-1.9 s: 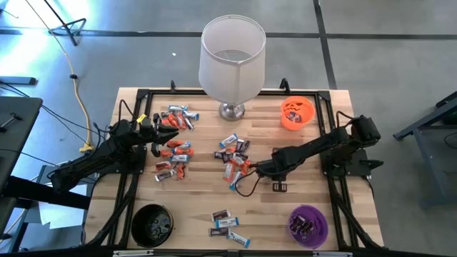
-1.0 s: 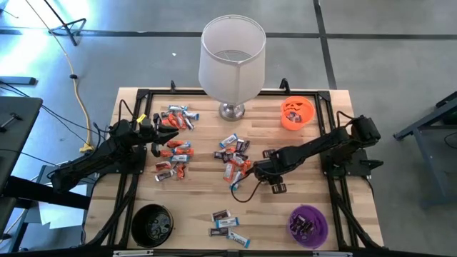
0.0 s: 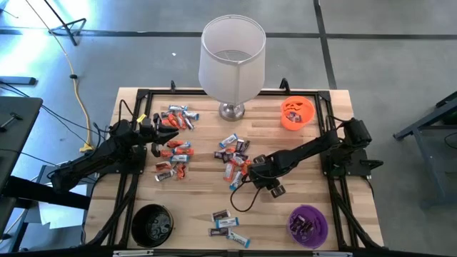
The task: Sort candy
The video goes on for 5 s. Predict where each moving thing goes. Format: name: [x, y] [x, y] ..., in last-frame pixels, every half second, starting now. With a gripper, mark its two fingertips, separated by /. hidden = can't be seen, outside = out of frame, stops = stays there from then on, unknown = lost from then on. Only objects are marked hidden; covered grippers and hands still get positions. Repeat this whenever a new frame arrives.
robot's right gripper: [266, 184]/[263, 178] [264, 180]/[264, 179] [286, 170]/[286, 170] [307, 190]/[307, 189] [302, 198]/[302, 198] [304, 215]/[305, 215] [309, 223]/[314, 222] [312, 219]/[319, 215] [275, 176]/[280, 171] [250, 140]/[257, 136] [247, 136]/[253, 136]

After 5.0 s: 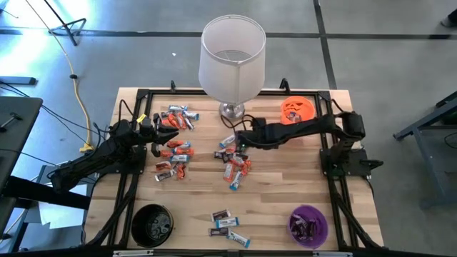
robot's right gripper: [247, 136]/[253, 136] [241, 141]/[246, 143] [242, 145]/[247, 147] [242, 149]/[248, 151] [245, 151]/[246, 151] [245, 144]/[246, 144] [246, 171]/[246, 171] [275, 214]/[275, 214] [308, 205]/[309, 205] [311, 229]/[311, 229] [314, 232]/[322, 231]

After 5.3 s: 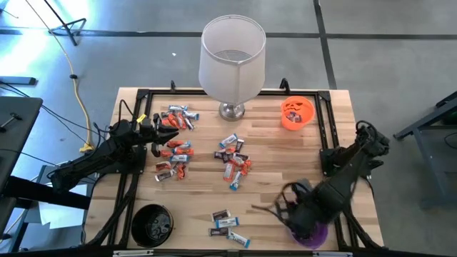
robot's right gripper: [292, 211]/[300, 210] [259, 163]/[265, 158] [242, 145]/[249, 144] [234, 144]/[240, 143] [234, 145]/[240, 145] [238, 142]/[244, 142] [239, 146]/[242, 145] [245, 145]/[245, 145] [237, 148]/[237, 148] [252, 194]/[252, 194] [282, 236]/[283, 236]

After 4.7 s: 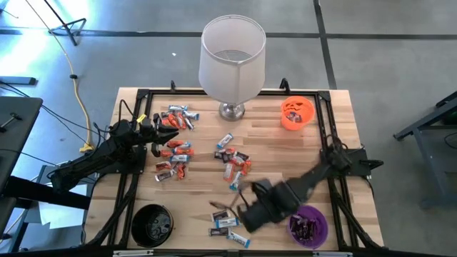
robot's right gripper: [261, 211]/[261, 211] [295, 243]/[296, 243] [314, 229]/[314, 229] [313, 215]/[314, 215] [299, 221]/[309, 221] [268, 184]/[276, 181] [249, 157]/[253, 150] [245, 160]/[247, 153] [243, 151]/[246, 145] [241, 157]/[245, 151] [239, 159]/[243, 153]

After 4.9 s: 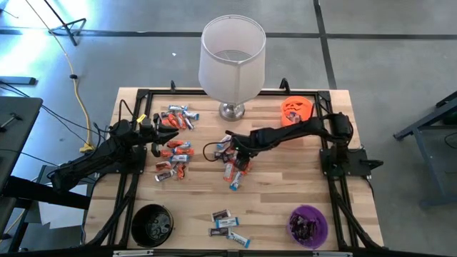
robot's right gripper: [239, 158]/[243, 153] [242, 157]/[244, 155] [245, 156]/[245, 156] [247, 155]/[247, 155] [253, 175]/[253, 175] [285, 210]/[285, 210] [304, 227]/[304, 227] [305, 227]/[313, 226] [266, 182]/[273, 178] [225, 167]/[231, 162] [219, 159]/[225, 155]

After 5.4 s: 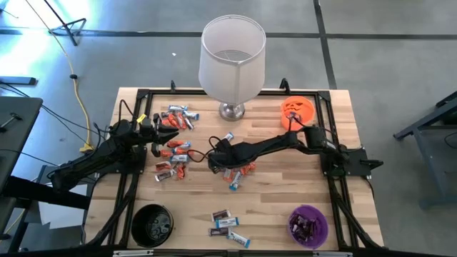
robot's right gripper: [221, 157]/[227, 154] [224, 156]/[225, 155] [225, 158]/[225, 158] [229, 157]/[230, 157] [255, 187]/[255, 187] [273, 218]/[273, 218] [290, 236]/[290, 236] [308, 221]/[308, 220] [309, 225]/[314, 223] [284, 215]/[290, 212] [244, 179]/[248, 174]

